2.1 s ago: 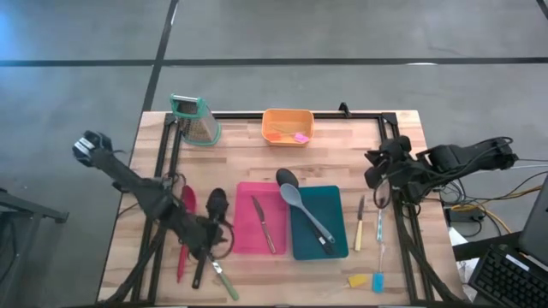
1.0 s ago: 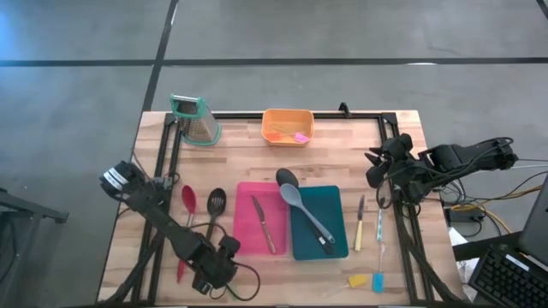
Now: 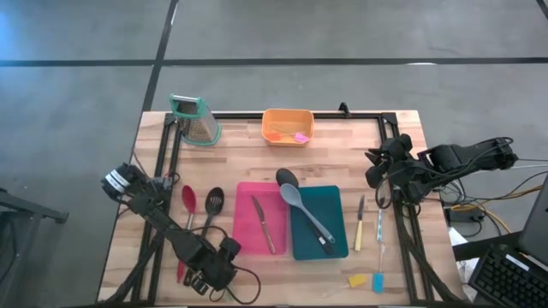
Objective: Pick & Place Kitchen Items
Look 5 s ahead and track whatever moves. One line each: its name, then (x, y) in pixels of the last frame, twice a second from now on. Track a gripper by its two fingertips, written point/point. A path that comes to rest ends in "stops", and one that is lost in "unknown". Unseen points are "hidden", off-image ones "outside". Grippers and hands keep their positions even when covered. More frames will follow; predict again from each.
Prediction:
green-handled knife: (221, 279) (222, 276) (225, 274) (230, 273) (230, 266) (230, 261) (249, 229) (261, 211) (257, 217) stops
robot's left gripper: (229, 266)/(220, 276) (230, 267)/(222, 276) (230, 268)/(225, 273) (229, 267)/(227, 269) (228, 263)/(227, 265) (228, 259)/(226, 260) (250, 223)/(248, 224) (260, 207)/(258, 208) (258, 212)/(256, 214) stops

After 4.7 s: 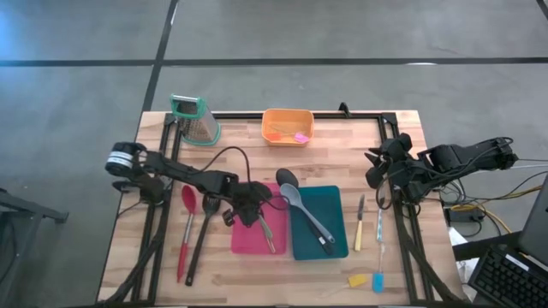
robot's left gripper: (259, 213)/(257, 214) (257, 216)/(256, 217) (265, 213)/(260, 216) (269, 205)/(264, 209) (257, 201)/(254, 207) (227, 205)/(225, 212) (216, 211)/(216, 218) (200, 214)/(204, 219) (201, 219)/(205, 224) (204, 225)/(207, 229) (205, 223)/(209, 228)

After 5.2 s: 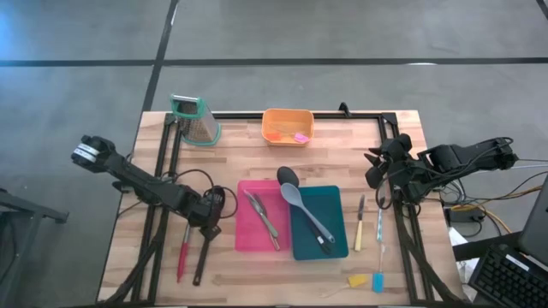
black slotted spoon: (209, 227) (215, 232) (218, 236) (222, 240) (207, 236) (211, 234) (212, 234) (210, 234) (211, 232) (214, 226) (221, 210)
red spoon: (185, 231) (185, 231) (185, 231) (185, 231) (185, 231) (185, 231) (185, 231) (185, 231) (183, 225) (181, 220) (181, 219)
pink tray: (263, 216) (263, 216) (263, 216) (263, 216) (263, 216) (263, 216) (263, 216) (263, 216) (269, 216) (275, 216) (277, 215)
silver table knife: (266, 221) (266, 221) (266, 221) (266, 221) (266, 221) (266, 221) (266, 221) (266, 221) (272, 222) (277, 222) (281, 222)
teal tray: (319, 222) (319, 222) (319, 222) (319, 222) (319, 222) (319, 222) (319, 222) (319, 222) (324, 223) (329, 224) (332, 225)
black solid spoon: (301, 205) (301, 205) (301, 205) (301, 205) (301, 205) (301, 205) (301, 205) (301, 205) (307, 206) (313, 206) (318, 206)
gray spoon: (304, 209) (304, 209) (304, 209) (304, 209) (304, 209) (304, 209) (304, 209) (304, 209) (311, 209) (317, 210) (321, 210)
robot's left gripper: (205, 222)/(210, 228) (211, 228)/(217, 236) (215, 235)/(220, 242) (216, 237)/(222, 243) (199, 232)/(206, 239) (206, 231)/(212, 238) (210, 232)/(216, 239) (206, 229)/(213, 236) (207, 227)/(209, 230) (217, 222)/(218, 223) (224, 209)/(225, 210)

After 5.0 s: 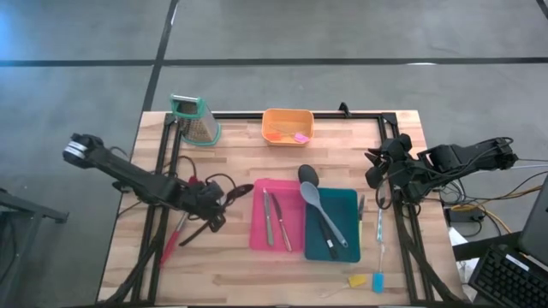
black slotted spoon: (221, 210) (229, 193) (228, 193) (248, 166) (255, 155) (259, 153) (263, 155) (268, 160) (298, 160) (313, 169) (316, 183)
robot's left gripper: (224, 209)/(225, 210) (240, 196)/(240, 198) (251, 191)/(251, 193) (258, 164)/(259, 165) (265, 153)/(266, 155) (270, 153)/(271, 155) (271, 154)/(272, 156) (272, 155)/(273, 157) (268, 153)/(271, 159) (257, 152)/(259, 158) (256, 155)/(259, 161)
robot's right gripper: (365, 154)/(367, 151) (361, 156)/(365, 152) (331, 167)/(333, 164) (303, 183)/(305, 176) (287, 185)/(291, 173) (274, 174)/(283, 162) (267, 167)/(277, 159) (275, 161)/(278, 159) (302, 156)/(305, 154) (321, 184)/(323, 180) (324, 205)/(326, 202)

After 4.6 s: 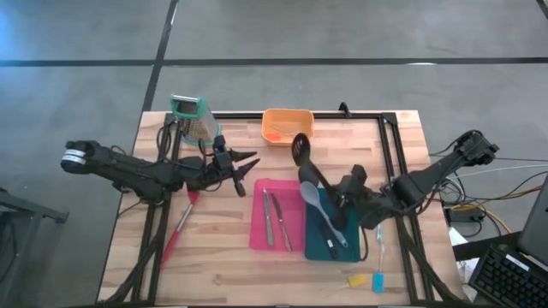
green-handled knife: (268, 219) (268, 219) (268, 219) (268, 219) (268, 219) (268, 219) (268, 219) (263, 219) (255, 219) (250, 219) (250, 219)
black slotted spoon: (315, 172) (316, 186) (317, 200) (317, 205) (315, 211) (315, 214) (315, 213) (308, 213) (300, 213) stops
pink tray: (277, 215) (277, 215) (277, 215) (277, 215) (277, 215) (277, 215) (277, 215) (272, 215) (264, 215) (259, 215) (259, 215)
silver table knife: (281, 222) (281, 222) (281, 222) (281, 222) (281, 222) (281, 222) (281, 222) (276, 221) (269, 221) stops
teal tray: (332, 225) (332, 225) (332, 225) (335, 223) (336, 222) (336, 222) (335, 222) (328, 221) (319, 222) (313, 222) (313, 222)
black solid spoon: (318, 206) (318, 206) (318, 206) (319, 204) (320, 204) (321, 204) (321, 204) (314, 203) (307, 203) stops
gray spoon: (321, 210) (321, 210) (321, 210) (323, 208) (324, 208) (325, 207) (325, 208) (319, 207) (311, 207) (307, 209) (307, 209)
robot's right gripper: (322, 192)/(324, 189) (325, 209)/(327, 206) (326, 225)/(328, 223) (326, 228)/(330, 224) (344, 212)/(353, 203) (372, 207)/(372, 207) (365, 210)/(365, 210) (352, 207)/(352, 207) (343, 212)/(343, 212) (350, 209)/(350, 209) (358, 227)/(358, 227)

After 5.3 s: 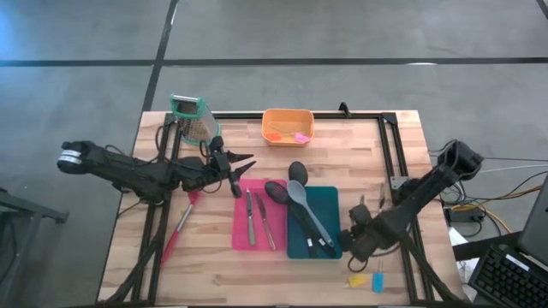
yellow-handled knife: (362, 224) (362, 224) (362, 224) (360, 223) (357, 218) (356, 207) (345, 190) (331, 186) (314, 194) (296, 202) (284, 203)
robot's left gripper: (253, 155)/(255, 161) (249, 153)/(251, 159) (249, 154)/(251, 159) (249, 154)/(251, 159) (249, 154)/(251, 160) (249, 154)/(251, 160) (248, 156)/(251, 161) (250, 161)/(252, 166) (267, 189)/(266, 195) (269, 197)/(267, 206) (270, 190)/(266, 209)
robot's right gripper: (355, 233)/(355, 233) (360, 240)/(363, 239) (359, 242)/(371, 239) (356, 246)/(364, 244) (359, 245)/(361, 245) (364, 229)/(367, 228) (348, 212)/(350, 211) (331, 195)/(333, 193) (317, 193)/(319, 190) (297, 208)/(299, 205) (285, 208)/(286, 205)

